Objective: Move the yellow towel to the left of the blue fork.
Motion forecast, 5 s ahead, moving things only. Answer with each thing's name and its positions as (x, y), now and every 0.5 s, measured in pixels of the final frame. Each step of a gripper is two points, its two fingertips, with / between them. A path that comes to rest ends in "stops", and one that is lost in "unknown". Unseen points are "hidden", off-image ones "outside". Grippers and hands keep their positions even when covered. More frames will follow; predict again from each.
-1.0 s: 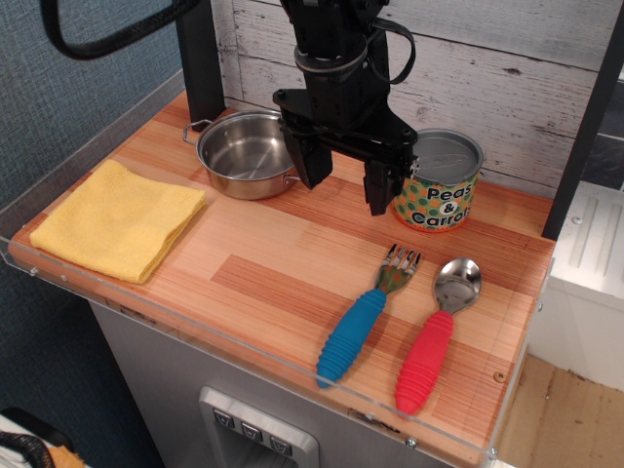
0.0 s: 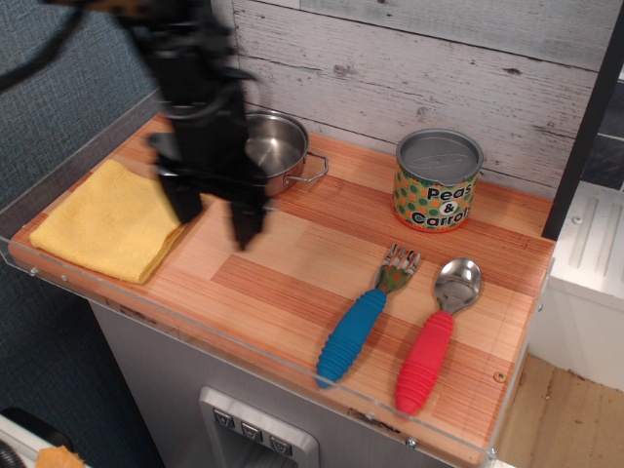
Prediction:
yellow towel: (119, 221) (119, 221) (119, 221) (119, 221) (126, 222) (141, 229) (156, 235) (203, 243) (235, 257) (257, 280) (263, 289)
black robot gripper: (188, 219)/(245, 247) (104, 211)/(151, 232) (96, 207)/(108, 213) (101, 214)/(112, 219) (116, 225)/(128, 229) (131, 232)/(143, 236) (146, 238)/(158, 243) (194, 246)/(206, 250) (225, 259)/(237, 264) (246, 280)/(259, 285) (253, 288)/(266, 293)

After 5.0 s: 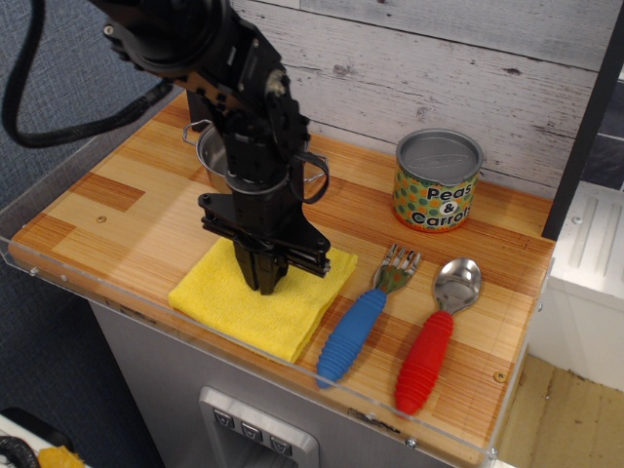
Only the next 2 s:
yellow towel: (263, 289) (246, 281) (233, 271) stops
black robot gripper: (253, 288)/(266, 293) (233, 276)/(254, 283) (215, 241)/(274, 264) (221, 230)/(287, 253) (252, 221)/(318, 249)

